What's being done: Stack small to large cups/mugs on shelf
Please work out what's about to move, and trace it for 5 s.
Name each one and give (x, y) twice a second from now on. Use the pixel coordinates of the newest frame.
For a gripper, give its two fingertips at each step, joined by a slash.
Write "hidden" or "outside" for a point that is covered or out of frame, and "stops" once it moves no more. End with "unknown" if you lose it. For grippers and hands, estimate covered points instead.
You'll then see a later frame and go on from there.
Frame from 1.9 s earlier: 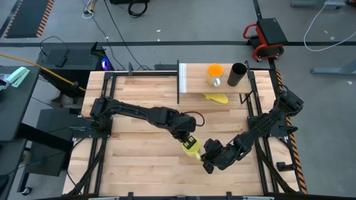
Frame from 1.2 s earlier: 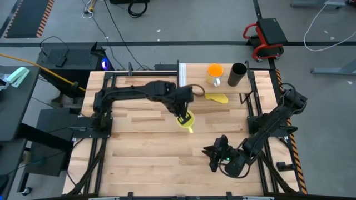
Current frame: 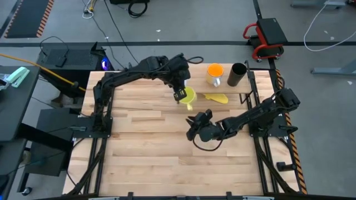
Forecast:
yellow mug: (187, 97) (189, 87) (191, 84) (191, 81) stops
robot's left gripper: (184, 87)/(184, 87) (184, 79)/(184, 79) (186, 77)/(186, 77) (186, 66)/(186, 66) (185, 70)/(186, 70) (185, 72)/(185, 72) (185, 72)/(185, 72) stops
robot's right gripper: (186, 118)/(188, 116) (187, 114)/(189, 112) (195, 102)/(197, 99) (196, 97)/(199, 95) (203, 91)/(203, 91) (198, 91)/(200, 90) (195, 89)/(196, 88) stops

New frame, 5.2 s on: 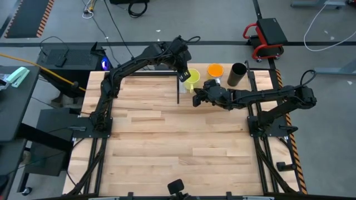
robot's left gripper: (186, 69)/(188, 71) (181, 64)/(183, 66) (173, 76)/(174, 78) (181, 77)/(182, 79) (183, 77)/(184, 79) (180, 78)/(181, 79) (172, 89)/(173, 91) (158, 72)/(160, 73) (162, 81)/(162, 82) (159, 85)/(159, 85) (149, 80)/(149, 80)
robot's right gripper: (194, 89)/(195, 89) (196, 88)/(196, 88) (203, 88)/(203, 88) (214, 84)/(214, 84) (212, 85)/(212, 85) (212, 86)/(212, 86) (224, 90)/(224, 90) (235, 95)/(235, 94) (232, 102)/(232, 102) (236, 104)/(236, 104) (256, 92)/(255, 92)

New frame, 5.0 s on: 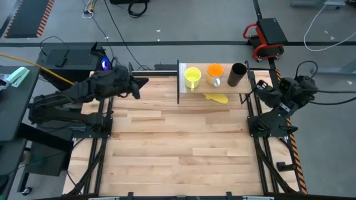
robot's left gripper: (149, 80)/(149, 80) (141, 80)/(142, 81) (133, 84)/(133, 85) (115, 86)/(115, 86) (105, 85)/(104, 86) (111, 89)/(111, 90) (120, 93)/(119, 94) (121, 97)/(121, 97) (130, 100)/(130, 101) (135, 104)/(135, 104) (139, 108)/(139, 108)
robot's right gripper: (256, 92)/(255, 92) (255, 98)/(254, 97) (272, 84)/(271, 84) (263, 94)/(262, 93) (279, 90)/(278, 90) (274, 96)/(274, 95) (270, 93)/(270, 93) (252, 100)/(251, 99) (245, 100)/(245, 100) (230, 105)/(230, 104) (222, 113)/(222, 112)

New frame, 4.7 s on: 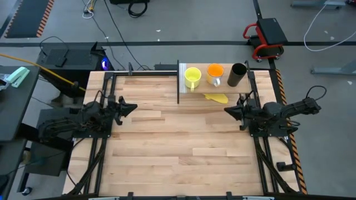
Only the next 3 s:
robot's right gripper: (225, 108)/(225, 108) (222, 114)/(222, 114) stops

